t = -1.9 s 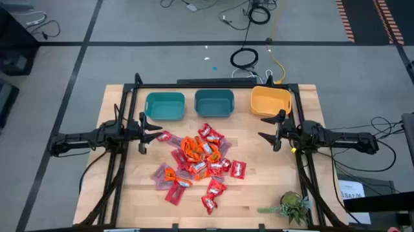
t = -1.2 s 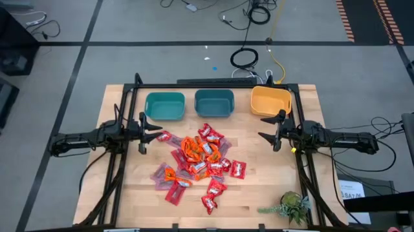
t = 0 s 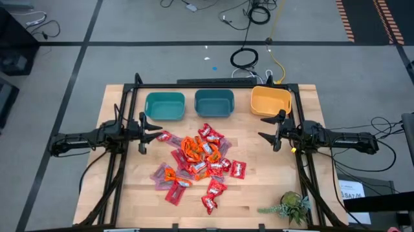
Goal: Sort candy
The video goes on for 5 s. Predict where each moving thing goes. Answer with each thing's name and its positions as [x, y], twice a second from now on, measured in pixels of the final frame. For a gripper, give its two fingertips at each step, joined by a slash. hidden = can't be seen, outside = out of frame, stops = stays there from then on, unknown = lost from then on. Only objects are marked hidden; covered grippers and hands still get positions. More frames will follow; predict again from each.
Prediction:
robot's right gripper: [258, 132]/[261, 120] [258, 132]/[261, 120] [258, 132]/[261, 120] [258, 132]/[261, 120] [258, 132]/[261, 120] [259, 129]/[262, 117] [264, 119]/[268, 108] [250, 121]/[256, 110] [231, 122]/[240, 113] [219, 132]/[230, 127] [211, 141]/[222, 134]

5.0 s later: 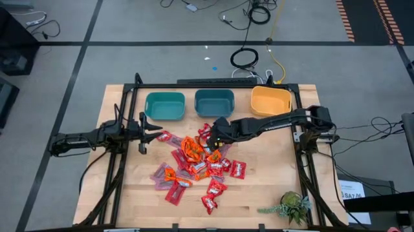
orange wrapped candy: hidden hidden hidden hidden hidden [217, 142] [229, 115] [255, 108] [271, 105] [274, 106] [274, 108]
robot's right gripper: [211, 141]/[222, 134] [212, 144]/[220, 135] [213, 142]/[219, 135] [213, 143]/[218, 137] [215, 142]/[217, 140] [217, 137]/[217, 137] [232, 117]/[232, 117] [260, 109]/[260, 109] [269, 103]/[269, 103] stops

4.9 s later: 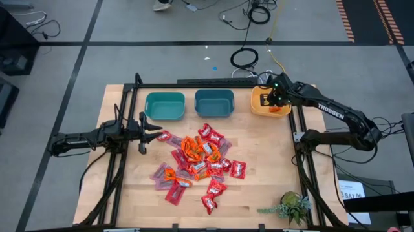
red Skittles packet: [238, 169] [238, 169] [238, 169] [238, 169] [238, 169] [238, 169] [238, 169] [238, 169] [235, 168] [229, 149] [221, 119]
robot's right gripper: [268, 101]/[272, 101] [266, 102]/[271, 102] [259, 109]/[263, 109] [257, 108]/[261, 107] [256, 104]/[264, 102] [251, 118]/[256, 114] [242, 147]/[245, 140] [236, 168]/[236, 159] [235, 169]/[237, 162] [235, 153]/[235, 152] [223, 109]/[223, 109]

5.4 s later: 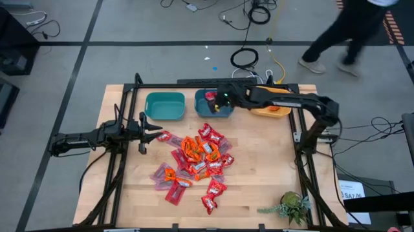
red Skittles packet: [212, 96] [211, 96] [211, 106] stops
robot's left gripper: [163, 129]/[163, 134] [163, 129]/[163, 133] [163, 127]/[163, 131] [162, 124]/[162, 129] [158, 113]/[161, 122] [154, 116]/[158, 126] [152, 112]/[159, 120] [165, 122]/[172, 130] [173, 134]/[177, 145] [174, 133]/[177, 144] [177, 139]/[178, 147]
robot's right gripper: [215, 96]/[216, 96] [215, 94]/[218, 93] [213, 95]/[220, 91] [213, 95]/[220, 91] [213, 95]/[220, 91] [216, 103]/[222, 100] [225, 118]/[231, 113] [239, 138]/[244, 133] [245, 152]/[249, 146] [246, 155]/[249, 148] [245, 151]/[249, 145]

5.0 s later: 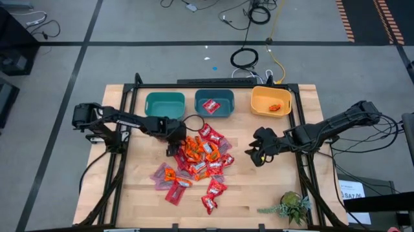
purple wrapped candy: hidden hidden hidden [163, 99] [162, 109] [162, 109] hidden hidden [162, 109] stops
robot's left gripper: [177, 139]/[178, 147] [176, 139]/[176, 141] [168, 116]/[169, 117] [161, 98]/[162, 101] [160, 97]/[162, 100] [164, 106]/[166, 109] [168, 114]/[170, 118] [171, 121]/[173, 125] [176, 132]/[176, 136] [171, 135]/[171, 139] [170, 133]/[171, 138]
robot's right gripper: [245, 151]/[249, 145] [244, 145]/[248, 139] [244, 142]/[249, 137] [243, 142]/[248, 137] [243, 142]/[248, 137] [242, 143]/[246, 137] [233, 133]/[237, 126] [214, 131]/[218, 123] [201, 128]/[206, 122] [204, 133]/[209, 127] [206, 132]/[207, 131]

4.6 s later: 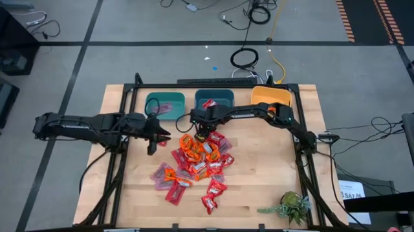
red Skittles packet: hidden hidden [207, 113] [216, 96] [220, 103] [220, 105] [221, 105] [221, 105] [221, 105] [221, 105] hidden
robot's right gripper: [204, 133]/[209, 128] [207, 130]/[207, 130] [210, 105]/[211, 105] [221, 94]/[222, 93] [218, 97]/[222, 94] [219, 98]/[225, 95] [219, 99]/[224, 95] [220, 99]/[225, 96] [222, 101]/[227, 96] [228, 104]/[233, 98] [226, 119]/[231, 113]

